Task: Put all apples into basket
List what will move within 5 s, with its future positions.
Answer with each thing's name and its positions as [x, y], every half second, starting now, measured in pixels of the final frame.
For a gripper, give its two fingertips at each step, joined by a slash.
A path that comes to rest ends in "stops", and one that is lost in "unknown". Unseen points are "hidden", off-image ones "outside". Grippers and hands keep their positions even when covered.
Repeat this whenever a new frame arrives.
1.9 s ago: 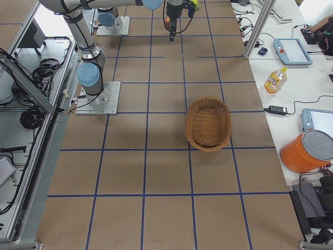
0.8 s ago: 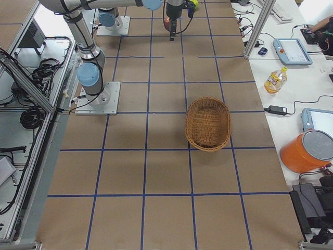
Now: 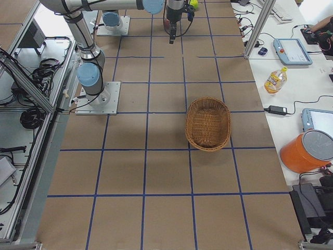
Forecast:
red-yellow apple: [168, 23] hidden hidden hidden hidden hidden hidden [173, 55] [173, 56] stops
robot's left gripper: [172, 12]/[171, 18] [170, 17]/[169, 23] [169, 19]/[168, 24] [172, 18]/[171, 23] [170, 26]/[171, 30] [169, 40]/[171, 46] [170, 48]/[172, 54] [173, 45]/[175, 52] [179, 23]/[180, 30] outside/[179, 4] outside
robot's right gripper: [171, 33]/[171, 43] [172, 29]/[172, 40] [171, 29]/[171, 40] [170, 31]/[170, 41] [171, 32]/[171, 42] [172, 35]/[172, 45] [173, 38]/[173, 49] [174, 41]/[173, 51] [178, 43]/[177, 53] [181, 46]/[180, 56] [181, 47]/[179, 55]

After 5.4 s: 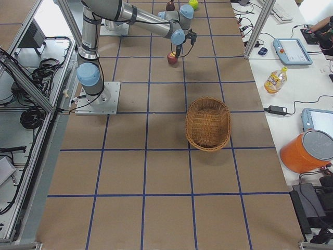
red-yellow apple: [172, 58] [172, 58] [172, 58] [174, 57] [185, 55] [192, 68] [198, 95] [203, 122] [205, 134] [207, 138] [207, 139]
dark red apple: [170, 7] [170, 7] [170, 7] [170, 7] [171, 5] [172, 11] [175, 25] [178, 38] [183, 47] [184, 53] hidden
robot's left gripper: outside/[173, 1] outside/[169, 5] [169, 3]/[168, 8] [171, 5]/[169, 10] [171, 5]/[170, 9] [174, 0]/[172, 5] [175, 15]/[175, 20] [178, 36]/[178, 41] [183, 44]/[184, 50] [182, 49]/[184, 56] [185, 42]/[186, 49]
robot's right gripper: [178, 49]/[176, 58] [175, 52]/[173, 61] [174, 54]/[172, 63] [174, 53]/[173, 61] [183, 47]/[182, 55] [199, 59]/[198, 68] [202, 88]/[204, 98] [204, 117]/[207, 128] [206, 129]/[210, 140] [207, 127]/[213, 139] [204, 106]/[209, 119]

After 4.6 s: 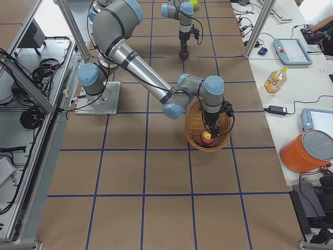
dark red apple: [184, 54] hidden hidden hidden hidden [184, 54] [184, 54] [184, 53] [186, 52] [192, 52] [198, 77]
robot's left gripper: [182, 49]/[184, 56] [185, 38]/[187, 45] [189, 13]/[189, 19] outside/[191, 4] outside/[194, 3] outside/[193, 4] [193, 2]/[192, 7] [193, 2]/[193, 7] outside/[191, 2] [189, 6]/[190, 11] [187, 31]/[189, 37]
robot's right gripper: [207, 125]/[213, 137] [203, 101]/[207, 113] [200, 67]/[201, 78] [192, 47]/[191, 57] [189, 43]/[187, 52] [186, 45]/[184, 54] [186, 47]/[184, 56] [185, 49]/[184, 58] [187, 45]/[185, 53] [194, 46]/[192, 55] [198, 71]/[197, 81]

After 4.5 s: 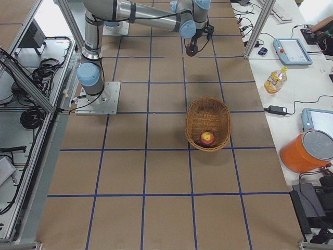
dark red apple: [191, 49] [197, 75] [204, 101] [206, 116] [206, 121] [205, 125] stops
robot's left gripper: [190, 4]/[190, 9] [187, 29]/[189, 35] [186, 44]/[188, 51] [185, 49]/[187, 56] [185, 49]/[186, 57] [186, 38]/[187, 46] [183, 7]/[184, 14] outside outside stops
robot's right gripper: [193, 45]/[191, 54] [197, 68]/[197, 78] [201, 98]/[203, 109] [206, 113]/[209, 125] [203, 118]/[206, 130] [201, 109]/[204, 123] [200, 74]/[202, 86] [200, 49]/[197, 60] [195, 44]/[192, 53] [192, 47]/[188, 56] [189, 48]/[186, 57]

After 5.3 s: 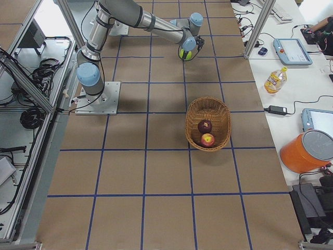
green apple: [185, 54] [192, 59] [198, 64] [205, 69] [206, 88] [206, 104] [204, 107] [204, 109] stops
robot's right gripper: [187, 51]/[183, 59] [189, 48]/[186, 56] [199, 48]/[196, 57] [205, 67]/[204, 77] [205, 89]/[207, 100] [205, 100]/[207, 112] [203, 104]/[205, 115] [203, 104]/[205, 116] [199, 93]/[201, 106] [188, 64]/[187, 76] [177, 40]/[176, 51]

